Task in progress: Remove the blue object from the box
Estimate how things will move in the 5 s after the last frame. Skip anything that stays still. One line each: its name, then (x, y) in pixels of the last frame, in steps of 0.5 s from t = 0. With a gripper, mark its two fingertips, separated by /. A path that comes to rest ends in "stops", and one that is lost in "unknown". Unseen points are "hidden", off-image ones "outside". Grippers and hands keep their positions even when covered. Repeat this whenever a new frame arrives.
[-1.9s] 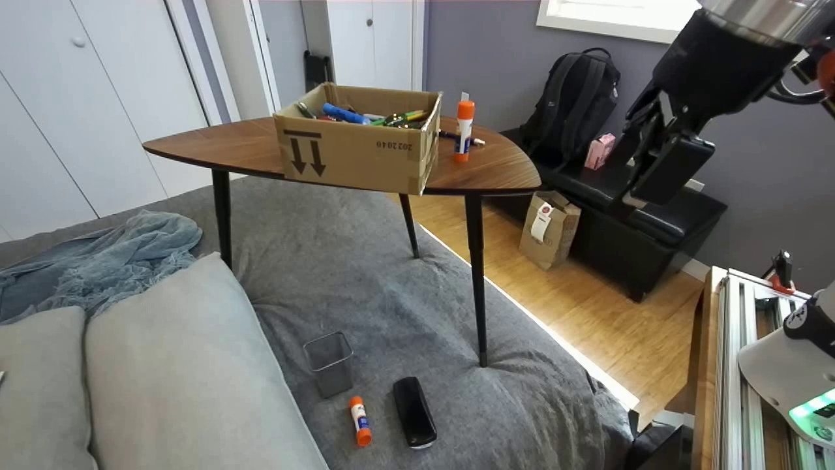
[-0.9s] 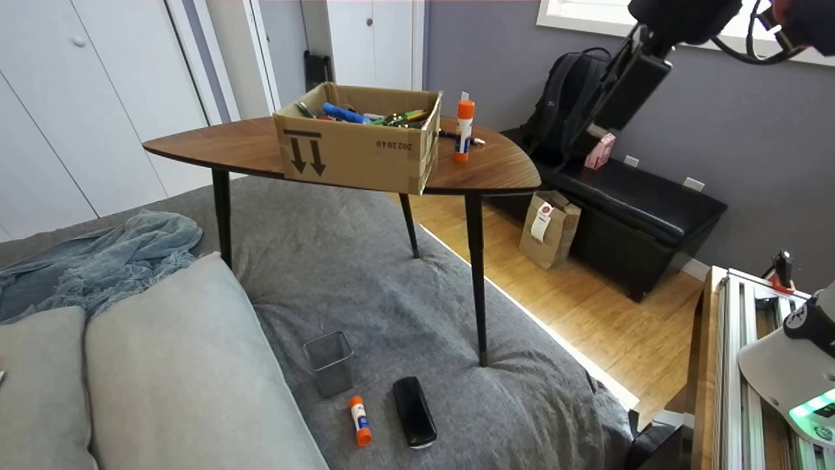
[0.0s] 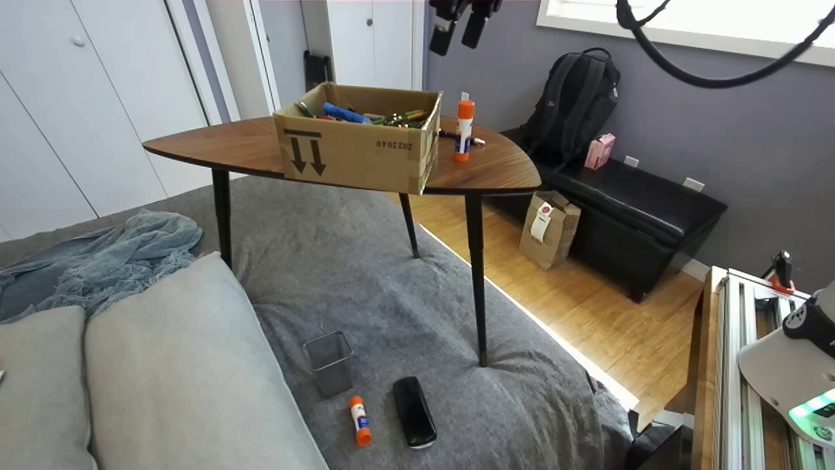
gripper: (467, 45)/(438, 52) (428, 45)/(394, 51) (436, 49)/(402, 54) (427, 58)/(391, 61) (384, 85)/(342, 87) (364, 97)/(320, 103) (359, 94)/(317, 100) (373, 84)/(330, 89) (392, 76)/(347, 79) (383, 104)/(342, 108) (362, 112)/(344, 113)

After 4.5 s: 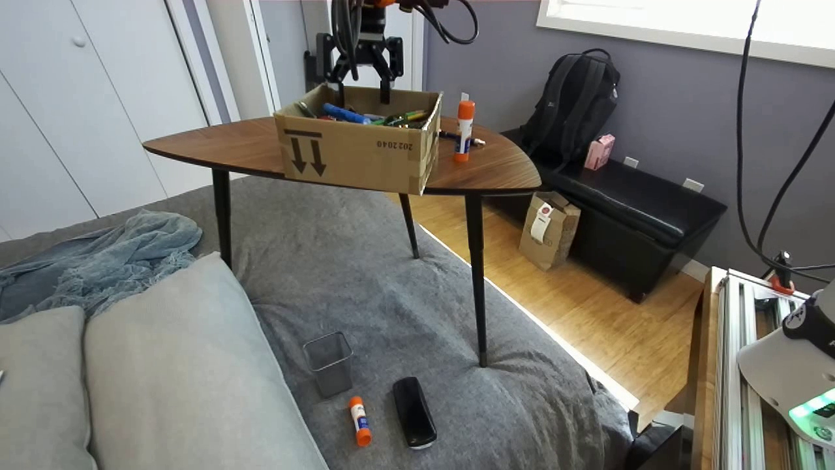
blue marker: (347, 114) (347, 114) (347, 114) (344, 104) stops
gripper: (384, 103)/(342, 107) (364, 112)/(344, 113) (358, 115)/(336, 116) (355, 119)/(344, 120) (354, 111)/(346, 111) (348, 42)/(340, 42) outside (365, 30)/(347, 32) (401, 45)/(366, 48) (400, 50)/(364, 54) (386, 77)/(355, 86)

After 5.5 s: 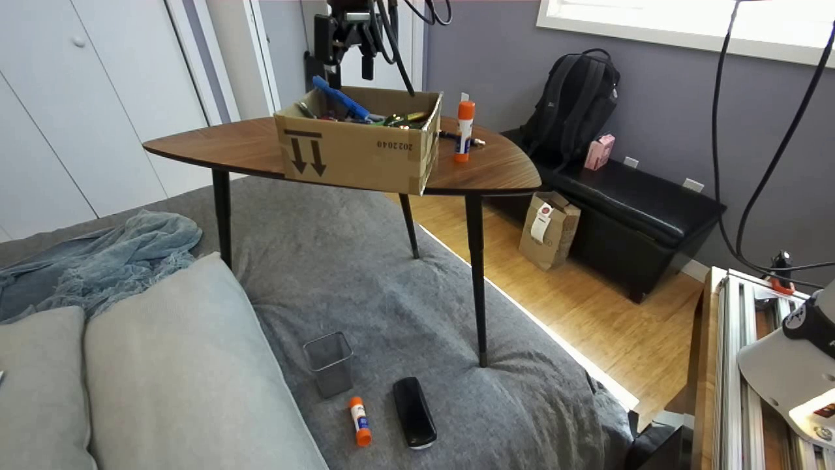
blue marker: (342, 98) (342, 98) (340, 100) (340, 96) (335, 48) hidden (347, 1) hidden hidden hidden hidden
gripper: (367, 78)/(337, 88) (359, 87)/(332, 97) (351, 101)/(337, 107) (351, 106)/(342, 111) (339, 60)/(333, 63) outside outside outside outside outside outside

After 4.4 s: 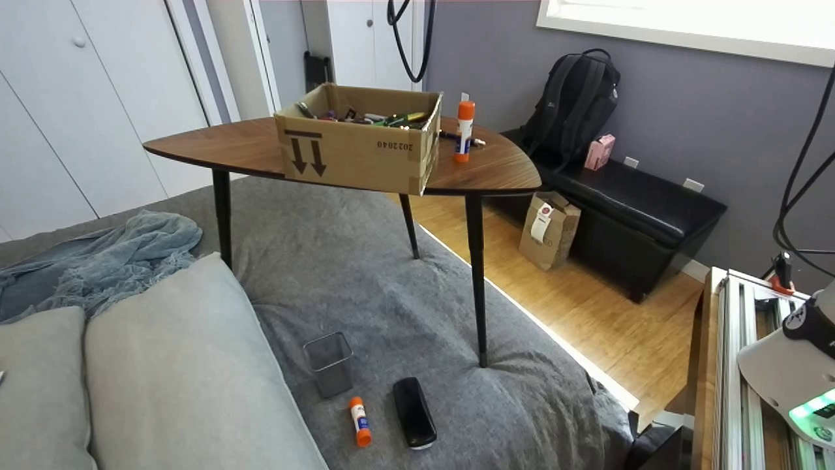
blue marker: hidden hidden (410, 0) (456, 1) (462, 1) (466, 7) (473, 30) (488, 51) (498, 66) (492, 69) (481, 81)
gripper: outside outside outside outside outside (459, 11)/(452, 13) (472, 43)/(463, 46) (492, 84)/(483, 88) (493, 81)/(485, 85) (491, 83)/(483, 87) (476, 95)/(468, 98)

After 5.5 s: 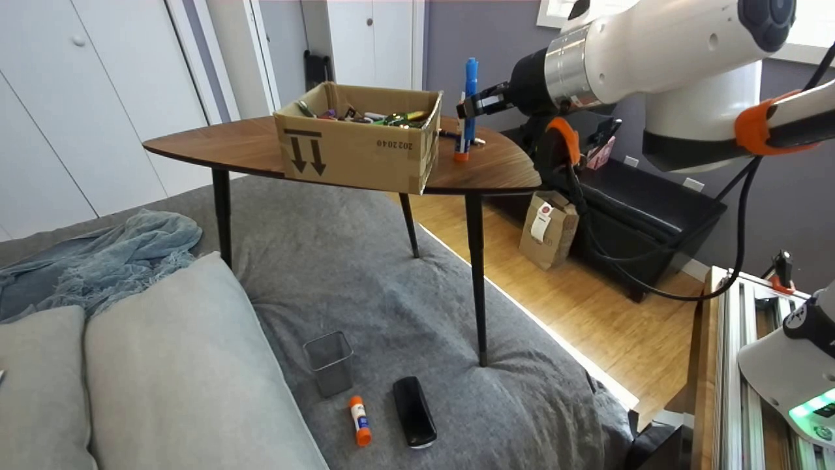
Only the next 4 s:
blue marker: (471, 101) (462, 120) (459, 133) stops
gripper: (466, 113)/(458, 116) (456, 133)/(448, 135) (454, 146)/(446, 149) (454, 149)/(446, 151) (462, 148)/(441, 154) (472, 147)/(434, 158) (472, 148)/(435, 159) (484, 143)/(450, 156) (513, 142)/(484, 155)

